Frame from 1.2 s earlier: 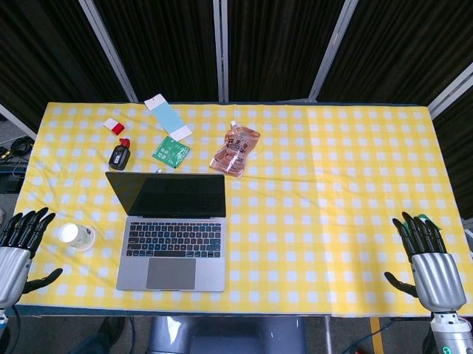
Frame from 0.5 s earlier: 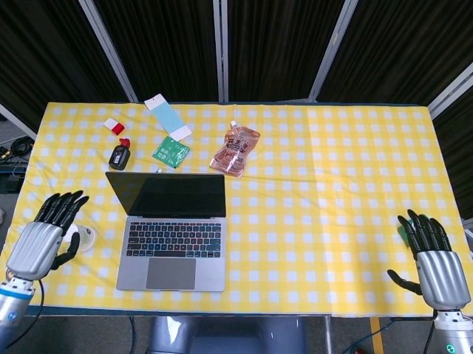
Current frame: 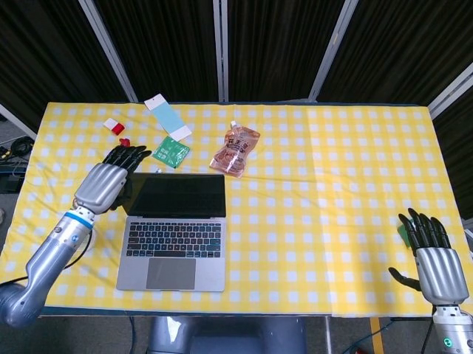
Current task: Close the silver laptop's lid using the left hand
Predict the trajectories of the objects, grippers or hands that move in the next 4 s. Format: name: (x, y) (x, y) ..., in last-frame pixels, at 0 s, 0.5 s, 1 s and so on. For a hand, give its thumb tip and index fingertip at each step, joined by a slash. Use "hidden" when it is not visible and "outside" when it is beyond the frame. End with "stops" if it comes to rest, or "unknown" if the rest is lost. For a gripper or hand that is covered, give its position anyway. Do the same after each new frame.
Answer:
silver laptop: (171, 231) (171, 231) (171, 237) (171, 248) (171, 256) stops
left robot hand: (129, 181)/(151, 152) (144, 189)/(174, 161) (143, 199)/(169, 170) (141, 216)/(170, 190) (143, 237)/(173, 216) (149, 259)/(178, 242) (158, 270)/(184, 256) (160, 273)/(185, 261) (147, 253)/(167, 229)

